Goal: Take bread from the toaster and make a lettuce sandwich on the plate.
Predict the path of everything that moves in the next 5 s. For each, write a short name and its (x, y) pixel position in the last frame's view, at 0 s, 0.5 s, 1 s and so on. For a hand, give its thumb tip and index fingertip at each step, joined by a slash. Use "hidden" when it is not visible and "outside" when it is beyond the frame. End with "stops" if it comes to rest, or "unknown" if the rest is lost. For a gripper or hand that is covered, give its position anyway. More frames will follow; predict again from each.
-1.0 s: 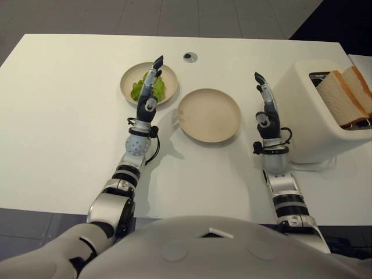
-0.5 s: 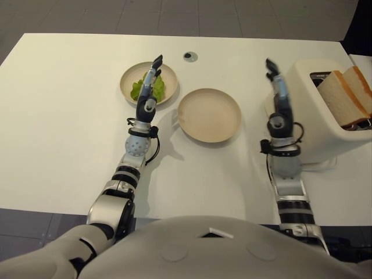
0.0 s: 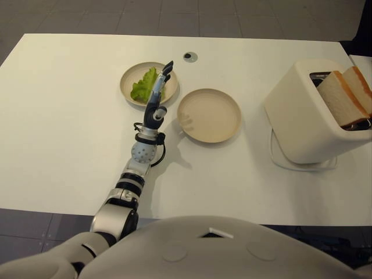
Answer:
white bread slice: (359, 95) (358, 94) (338, 90) (258, 64) (208, 115) (194, 129) (191, 131) (189, 132) (187, 134) (189, 134) (196, 131)
green lettuce leaf: (147, 87) (147, 87) (147, 87) (147, 87) (147, 87) (145, 85) (149, 84) (152, 83) (160, 89) (185, 128) (195, 128)
small beige plate: (149, 84) (149, 84) (149, 84) (149, 84) (149, 84) (146, 83) (149, 84) (152, 85) (155, 87) stops
round beige plate: (209, 115) (209, 115) (209, 115) (209, 115) (208, 115) (192, 129) (191, 131) (189, 133) (188, 135) (188, 135) (195, 131)
left robot hand: (164, 109)/(173, 61) (167, 114)/(176, 65) (169, 118)/(179, 68) (165, 115)/(174, 67) (156, 105)/(159, 58) (164, 106)/(168, 59) (157, 94)/(160, 57) (150, 81)/(151, 54) (150, 79)/(151, 60) (176, 115)/(181, 99) (179, 137)/(177, 104)
right robot hand: outside (354, 119)/(371, 96) (344, 94)/(354, 84) (287, 60)/(287, 43) (213, 103)/(216, 94) (199, 115)/(202, 108) (201, 121)/(200, 99) (202, 126)/(199, 90) (211, 129)/(207, 79) (251, 119)/(256, 61) (337, 102)/(361, 77)

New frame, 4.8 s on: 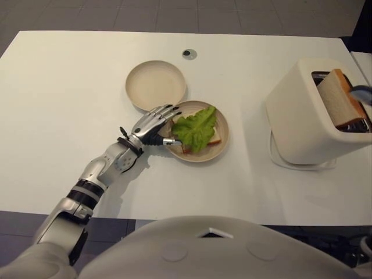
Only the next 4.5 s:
white bread slice: (196, 131) (196, 131) (196, 131) (196, 131) (196, 131) (196, 131) (196, 131) (195, 131) (198, 120) (204, 102)
white bread slice: (340, 99) (336, 96) (337, 99) (326, 82) (304, 74) (240, 101) (201, 118) (201, 118) (203, 108) (207, 90)
green lettuce leaf: (195, 128) (195, 128) (195, 128) (195, 128) (194, 129) (193, 129) (191, 130) (190, 130) (195, 119) (202, 102)
round beige plate: (195, 131) (195, 131) (195, 131) (195, 131) (195, 131) (195, 131) (195, 131) (194, 131) (197, 120) (204, 101)
left robot hand: (182, 143)/(181, 112) (174, 129)/(171, 92) (168, 121)/(162, 84) (166, 119)/(159, 80) (167, 121)/(161, 81) (176, 140)/(180, 95) (185, 147)/(193, 108) (191, 138)/(197, 122) (194, 134)/(197, 126) (193, 132)/(195, 123)
right robot hand: (350, 91)/(371, 70) (318, 117)/(345, 87) (339, 106)/(342, 90) (344, 67)/(350, 54) (331, 44)/(338, 33) (251, 79)/(251, 69) (207, 102)/(206, 89) (219, 109)/(222, 85) (221, 119)/(223, 98) (216, 133)/(215, 122)

